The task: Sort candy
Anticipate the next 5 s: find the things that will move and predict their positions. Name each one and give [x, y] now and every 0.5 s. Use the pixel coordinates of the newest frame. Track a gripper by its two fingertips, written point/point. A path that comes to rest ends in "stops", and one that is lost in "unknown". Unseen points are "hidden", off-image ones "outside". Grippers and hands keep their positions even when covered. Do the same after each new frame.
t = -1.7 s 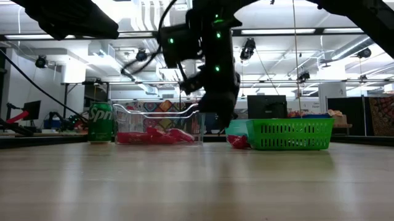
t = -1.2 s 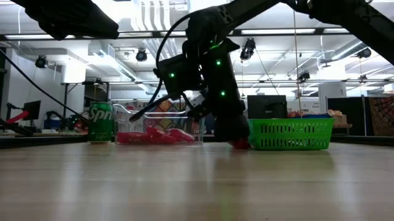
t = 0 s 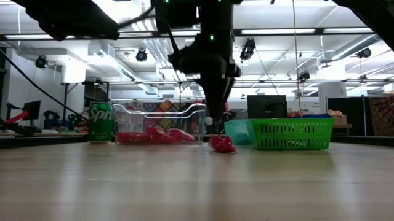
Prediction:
red wrapped candy: [222, 144] [221, 144] [207, 130] [190, 113] [173, 96] [166, 110] [162, 131] stops
robot's left gripper: [117, 33]/[117, 27] [117, 34]/[117, 28] [118, 34]/[117, 28] [118, 33]/[118, 27] [110, 30]/[109, 23] [111, 28]/[110, 21] [113, 16]/[113, 11] outside outside [108, 4]/[107, 2] [91, 14]/[89, 11]
robot's right gripper: [218, 114]/[220, 113] [219, 145]/[224, 141] [209, 147]/[210, 146] [193, 115]/[193, 115] [163, 74]/[163, 74] [173, 104]/[175, 104] [170, 89]/[176, 91] [208, 49]/[209, 53] [248, 45]/[247, 49] [275, 39]/[272, 44] [293, 40]/[290, 44]

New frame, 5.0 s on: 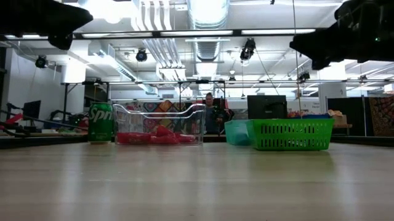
robot's left gripper: [91, 14]/[89, 11] [91, 43]/[90, 41] [94, 58]/[93, 57] [96, 73]/[95, 72] [97, 77]/[95, 76] stops
robot's right gripper: [293, 40]/[290, 44] [300, 37]/[297, 41] [310, 58]/[306, 59] [310, 68]/[307, 69] [310, 67]/[307, 69] [310, 67]/[306, 69] [310, 61]/[307, 64] [310, 61]/[308, 66] [318, 56]/[314, 60] stops

